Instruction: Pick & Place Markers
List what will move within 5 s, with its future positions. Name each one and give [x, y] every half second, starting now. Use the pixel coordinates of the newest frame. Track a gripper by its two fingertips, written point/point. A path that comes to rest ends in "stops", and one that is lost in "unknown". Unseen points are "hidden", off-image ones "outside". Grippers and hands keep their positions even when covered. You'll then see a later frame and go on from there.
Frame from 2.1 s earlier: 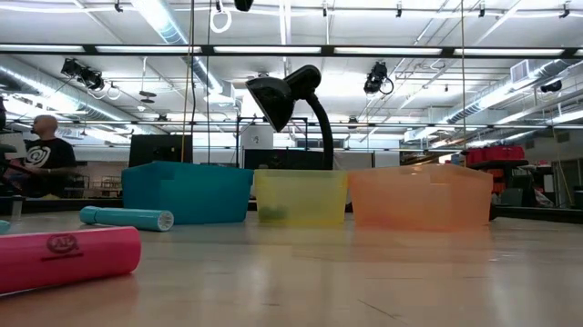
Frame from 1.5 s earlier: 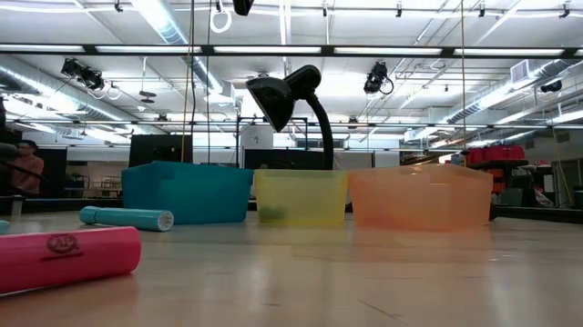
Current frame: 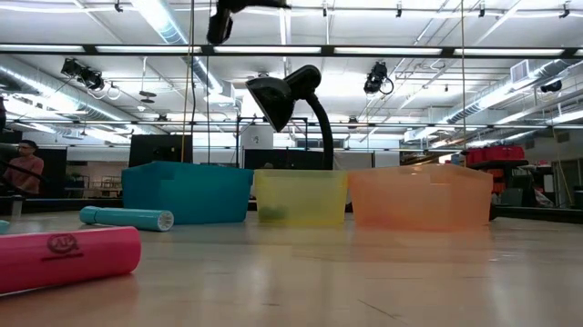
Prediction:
dark marker: [281, 1] [246, 40] [224, 62] hidden hidden hidden hidden hidden hidden hidden hidden
robot's left gripper: [291, 4]/outside [255, 53]/[260, 46] [227, 76]/[233, 72] [212, 113]/[218, 110] [208, 157]/[214, 155] [214, 185]/[221, 183] [209, 193]/[222, 189] [201, 196]/[229, 187] [194, 162]/[223, 154] [209, 121]/[230, 107] [216, 72]/[213, 43]

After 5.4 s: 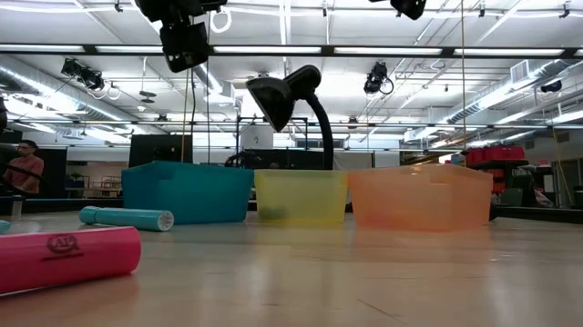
purple marker: hidden hidden hidden hidden hidden hidden hidden hidden [558, 6] [423, 9] [363, 5]
robot's left gripper: [208, 51]/[200, 15] [206, 49]/[197, 12] [206, 49]/[196, 12] [206, 49]/[196, 12] [206, 49]/[196, 12] [206, 49]/[196, 12] [204, 46]/[194, 8] [204, 47]/[195, 9] [205, 48]/[195, 10] [214, 40]/[204, 1] [225, 30]/outside
robot's right gripper: outside outside outside/[510, 5] outside outside outside outside outside outside [405, 8]/[405, 9] outside

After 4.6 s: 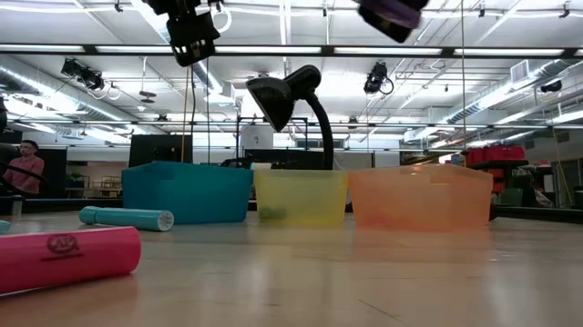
purple marker: [390, 10] [357, 4] [335, 1] [331, 3] [327, 3] [314, 4] [297, 5] [283, 12] [278, 23] [276, 36] [253, 79]
robot's left gripper: [218, 36]/outside [225, 30]/outside [241, 1]/outside outside [273, 12]/outside [264, 18]/outside [273, 24]/outside [273, 22]/outside [277, 12]/[281, 5] [273, 33]/[276, 27] [249, 87]/[254, 82]
robot's right gripper: [374, 2]/[373, 3] outside outside outside outside [301, 3]/[301, 4] [285, 7]/[285, 8] [278, 11]/[278, 12] [278, 10]/[278, 11] outside/[297, 21] [342, 4]/[342, 28]

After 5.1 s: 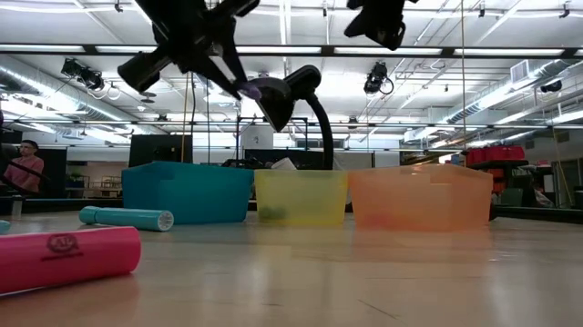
purple marker: [248, 89] [214, 124] [210, 141] hidden hidden hidden hidden hidden hidden hidden hidden
robot's left gripper: [243, 95]/[249, 90] [212, 130]/[218, 128] [203, 145]/[208, 144] [198, 170]/[204, 168] [196, 183]/[201, 181] [196, 192]/[201, 190] [192, 194]/[212, 187] [194, 189]/[217, 180] [204, 144]/[226, 131] [180, 118]/[202, 102] [95, 95]/[123, 75]
robot's right gripper: [347, 9]/[346, 32] [365, 23]/[360, 43] [369, 27]/[363, 46] [384, 39]/[376, 56] [383, 38]/[375, 55] [376, 33]/[368, 51] [374, 31]/[366, 49] [372, 30]/[365, 48] [370, 28]/[362, 47] [368, 27]/[360, 45] [360, 20]/[354, 40]

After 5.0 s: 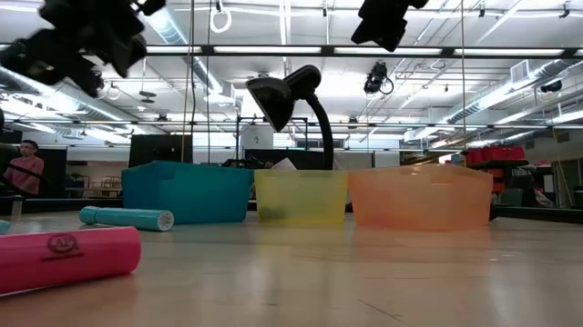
yellow marker: hidden hidden hidden hidden hidden hidden hidden hidden [13, 124] [62, 36] hidden
robot's left gripper: [95, 95]/[123, 75] outside/[10, 32] outside outside outside outside outside outside outside [89, 24]/[91, 20] outside
robot's right gripper: [360, 20]/[354, 40] [348, 8]/[343, 29] [342, 1]/[338, 23] [341, 0]/[337, 22] [341, 0]/[337, 22] [342, 1]/[337, 23] [342, 1]/[337, 23] [342, 1]/[338, 23] [341, 0]/[338, 23] outside/[339, 22] outside/[342, 15]

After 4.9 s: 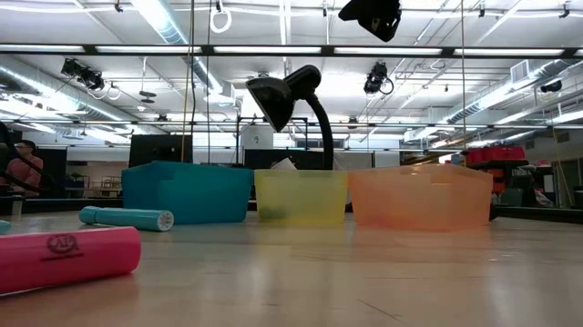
yellow marker: hidden hidden hidden hidden hidden hidden hidden [426, 15] [421, 46] [416, 78] [413, 96]
robot's right gripper: outside/[342, 16] outside/[334, 6] outside outside outside outside outside [438, 35]/[437, 35] [458, 85]/[458, 85] [443, 111]/[443, 111] [442, 145]/[442, 145]

